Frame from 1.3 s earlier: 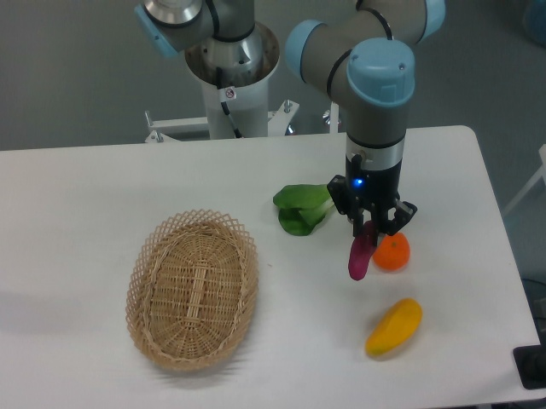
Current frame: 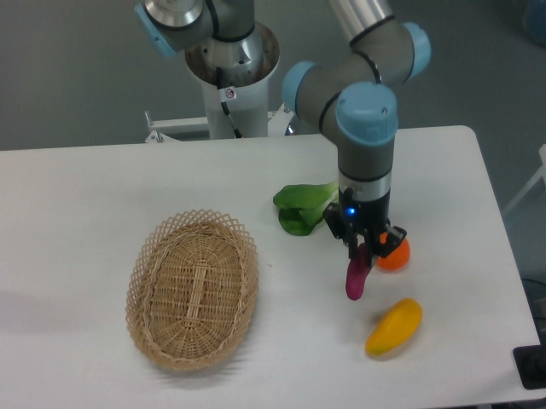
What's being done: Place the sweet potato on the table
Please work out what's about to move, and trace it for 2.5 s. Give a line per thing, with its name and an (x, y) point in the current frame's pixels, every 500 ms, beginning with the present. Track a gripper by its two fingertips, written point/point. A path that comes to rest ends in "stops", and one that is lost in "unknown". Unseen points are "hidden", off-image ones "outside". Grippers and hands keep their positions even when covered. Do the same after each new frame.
purple sweet potato: (358, 272) (353, 288) (348, 293) stops
gripper: (371, 263)/(356, 256) (365, 282)/(352, 276) (357, 285)/(344, 278) (377, 287)/(335, 267) (403, 271)/(356, 254) (453, 207)/(402, 188)

